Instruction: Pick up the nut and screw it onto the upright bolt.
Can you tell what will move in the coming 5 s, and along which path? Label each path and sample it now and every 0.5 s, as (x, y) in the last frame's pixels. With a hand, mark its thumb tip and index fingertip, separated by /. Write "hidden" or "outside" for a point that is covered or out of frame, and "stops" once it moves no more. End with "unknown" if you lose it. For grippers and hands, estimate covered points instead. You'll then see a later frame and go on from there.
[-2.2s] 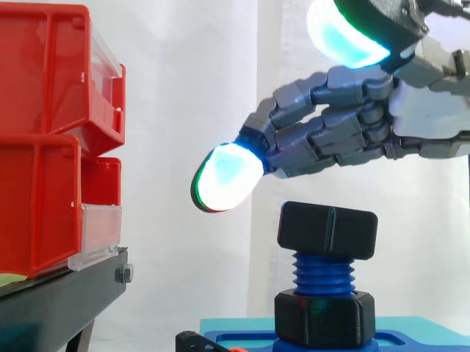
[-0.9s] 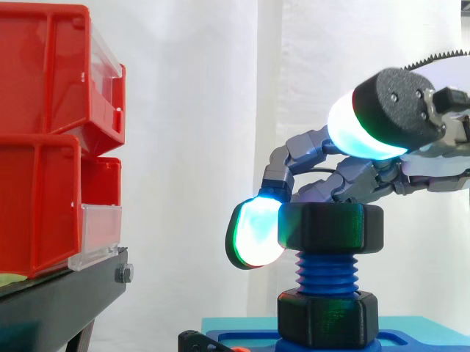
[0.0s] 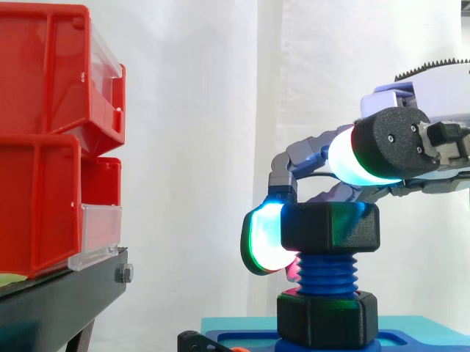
black hex nut: (330, 228) (328, 227) (327, 228) (321, 230) (320, 232) (319, 235) (319, 235) (320, 235) (325, 234) stops
robot hand with glowing fingertips: (338, 162)/(270, 260) (346, 171)/(279, 262) (358, 179)/(304, 264) (373, 167)/(345, 256) (386, 122)/(324, 210) (399, 76)/(303, 164) (355, 73)/(256, 177) (321, 76)/(223, 193) (331, 106)/(249, 224) (340, 132)/(277, 250) (346, 145)/(309, 253)

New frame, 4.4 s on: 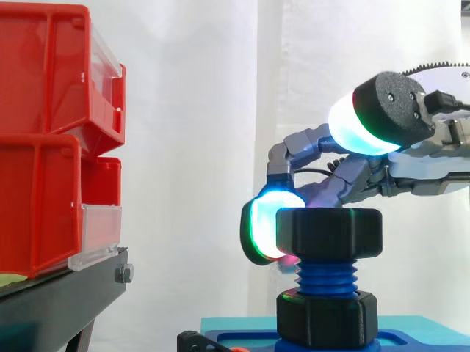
robot hand with glowing fingertips: (339, 129)/(270, 249) (345, 142)/(303, 252) (351, 155)/(336, 255) (350, 104)/(310, 206) (342, 54)/(268, 159) (319, 72)/(232, 176) (335, 112)/(226, 209) (371, 190)/(242, 256) (392, 222)/(257, 282) (380, 190)/(272, 287) (371, 161)/(292, 280)

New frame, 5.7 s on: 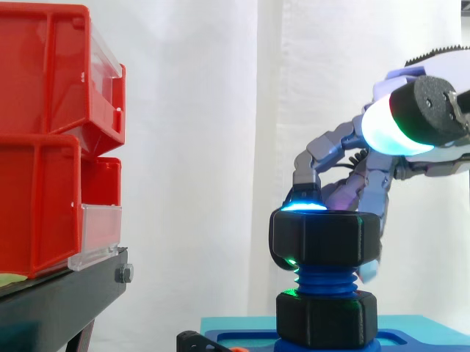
robot hand with glowing fingertips: (372, 131)/(300, 258) (365, 103)/(275, 212) (375, 105)/(264, 206) (388, 116)/(255, 210) (394, 126)/(258, 216) (390, 131)/(281, 229) (395, 174)/(342, 263) (406, 172)/(366, 260) (388, 99)/(283, 181) (361, 104)/(247, 187) (354, 130)/(237, 217)

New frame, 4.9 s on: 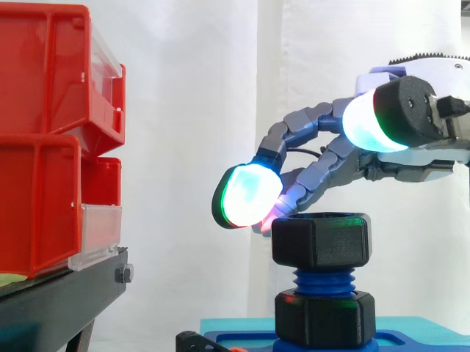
robot hand with glowing fingertips: (352, 127)/(236, 213) (361, 142)/(240, 232) (362, 149)/(259, 243) (362, 155)/(277, 254) (362, 159)/(301, 265) (369, 169)/(331, 269) (377, 139)/(364, 239) (366, 25)/(350, 132) (336, 38)/(273, 149) (308, 95)/(210, 188) (326, 150)/(222, 239)

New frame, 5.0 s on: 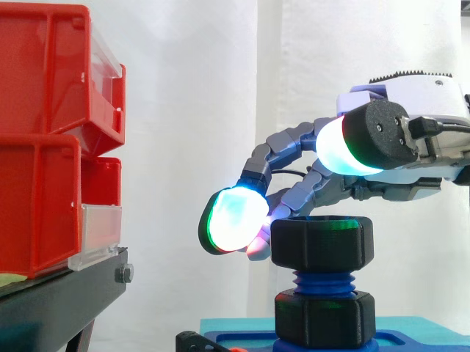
robot hand with glowing fingertips: (326, 150)/(222, 239) (332, 159)/(238, 254) (338, 168)/(253, 270) (336, 163)/(264, 267) (339, 168)/(276, 263) (357, 178)/(303, 256) (381, 193)/(342, 259) (381, 156)/(329, 229) (351, 94)/(267, 171) (329, 85)/(231, 156) (328, 114)/(230, 180)

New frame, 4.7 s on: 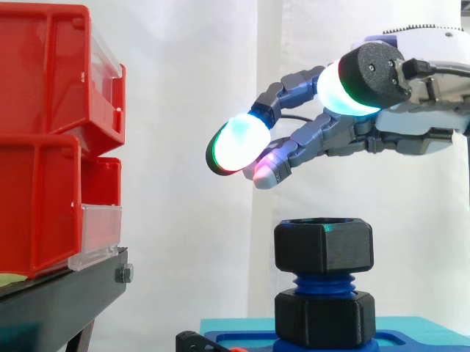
robot hand with glowing fingertips: (326, 92)/(227, 161) (330, 128)/(233, 192) (333, 156)/(231, 216) (337, 166)/(247, 249) (339, 166)/(254, 255) (340, 168)/(280, 265) (344, 176)/(307, 275) (352, 172)/(326, 260) (355, 150)/(320, 238) (331, 99)/(256, 170) (317, 69)/(217, 130)

